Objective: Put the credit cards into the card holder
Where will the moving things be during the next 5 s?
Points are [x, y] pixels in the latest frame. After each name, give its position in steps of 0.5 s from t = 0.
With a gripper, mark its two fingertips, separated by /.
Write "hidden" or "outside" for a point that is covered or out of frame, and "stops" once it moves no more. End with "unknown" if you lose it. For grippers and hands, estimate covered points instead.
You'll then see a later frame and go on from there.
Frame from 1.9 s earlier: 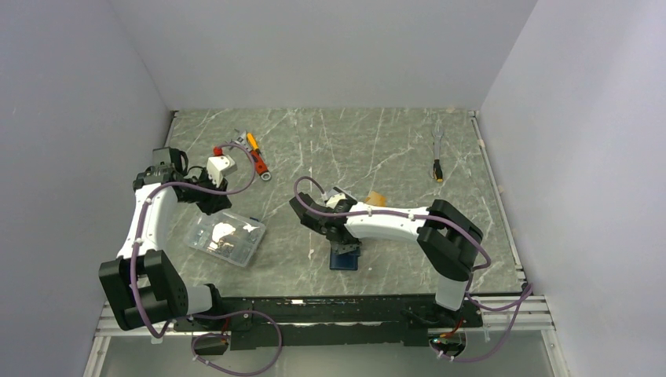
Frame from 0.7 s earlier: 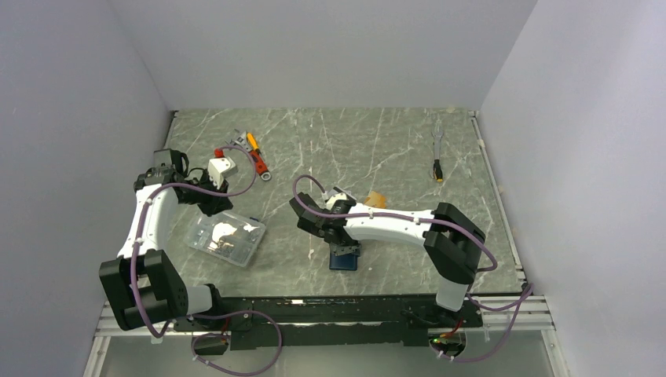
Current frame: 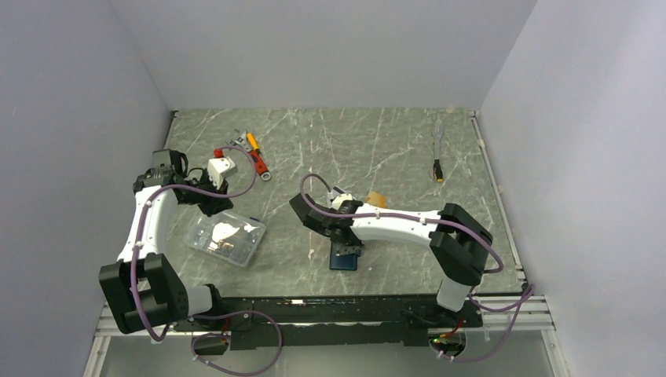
robot's left gripper: [232, 203]/[233, 205] [232, 205]/[234, 207] [232, 206]/[233, 207] [232, 206]/[233, 207] [233, 211]/[235, 212] [233, 211]/[234, 213] [234, 212]/[234, 213] [234, 214]/[235, 215] [247, 213]/[248, 216] [307, 244]/[306, 247] [329, 261]/[328, 264]

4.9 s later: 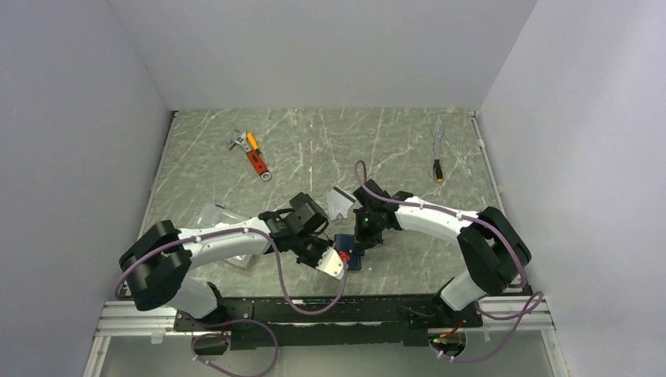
robot's left gripper: [328, 262]/[326, 264] [334, 259]/[333, 262] [335, 261]/[333, 263] [334, 261]/[333, 263] [334, 261]/[333, 263] [334, 260]/[333, 262] [334, 260]/[333, 261] [330, 252]/[329, 253] [298, 194]/[298, 212] [220, 167]/[240, 187] [184, 180]/[210, 185]
robot's right gripper: [353, 249]/[354, 249] [353, 250]/[353, 250] [351, 249]/[352, 249] [350, 249]/[350, 249] [348, 248]/[348, 248] [347, 249]/[348, 249] [348, 252]/[348, 252] [349, 254]/[349, 254] [349, 256]/[349, 256] [343, 248]/[351, 251] [331, 204]/[358, 207]

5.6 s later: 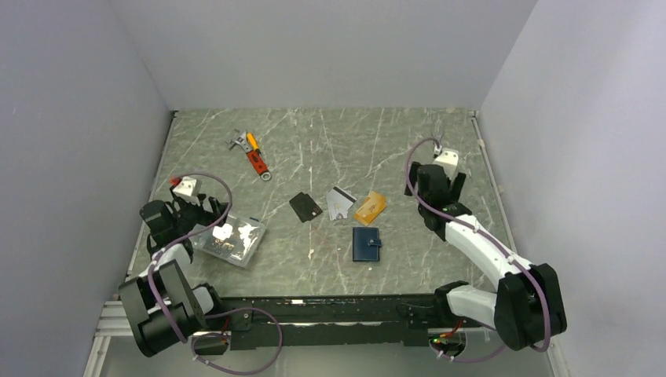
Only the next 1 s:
robot's left gripper: [206, 195]/[230, 203] [211, 182]/[235, 190] [220, 181]/[247, 189]
robot's right gripper: [418, 181]/[448, 189] [445, 179]/[472, 193] [433, 187]/[461, 196]

